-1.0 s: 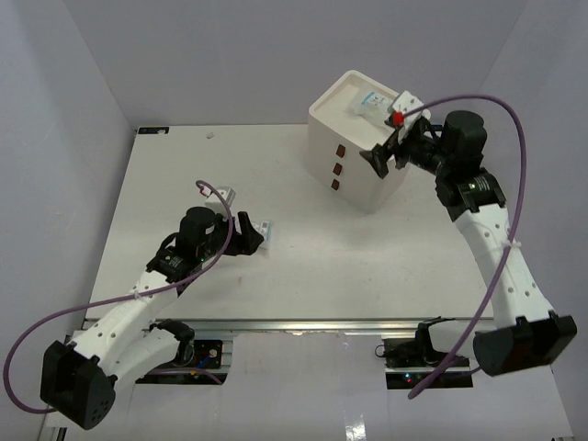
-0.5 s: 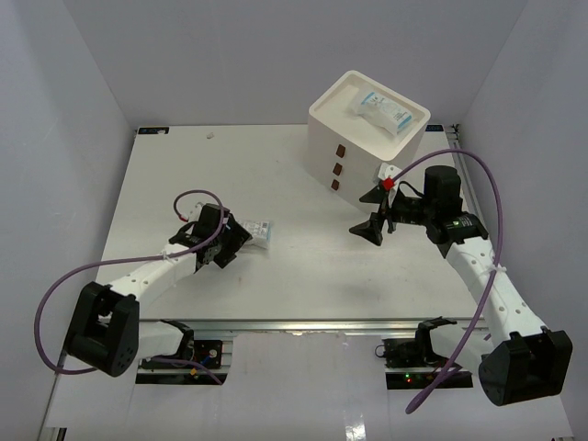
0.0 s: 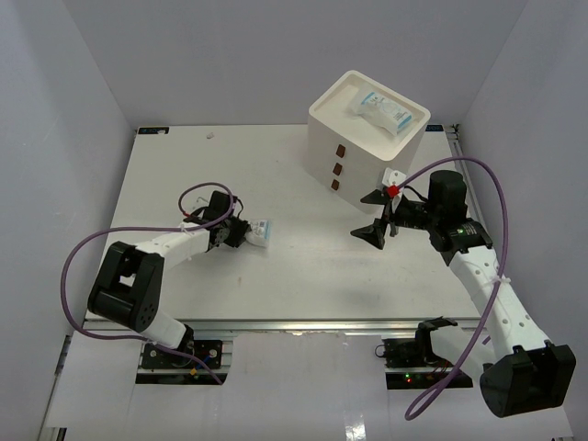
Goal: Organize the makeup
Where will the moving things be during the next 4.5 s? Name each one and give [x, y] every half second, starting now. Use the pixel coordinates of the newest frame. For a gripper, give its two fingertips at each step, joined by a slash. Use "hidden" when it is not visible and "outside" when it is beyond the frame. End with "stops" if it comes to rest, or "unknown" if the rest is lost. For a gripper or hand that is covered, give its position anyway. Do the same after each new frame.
white and blue packet: [254, 232] [263, 207] [321, 117] [347, 105] [348, 111] [348, 111] [345, 110] stops
robot's left gripper: [244, 236]/[248, 229] [262, 204]/[265, 200] [326, 108]/[329, 107] [343, 113]/[350, 109] [338, 109]/[355, 98] [328, 113]/[347, 102] [316, 109]/[338, 100] [280, 144]/[302, 148] [242, 208]/[265, 223] [236, 215]/[261, 231]
robot's right gripper: [350, 230]/[361, 200] [358, 221]/[373, 193] [366, 214]/[385, 187] [368, 213]/[387, 187] [368, 213]/[387, 187] [369, 213]/[388, 187] [369, 214]/[388, 189] [373, 212]/[392, 190] [387, 211]/[412, 196] [403, 211]/[432, 205]

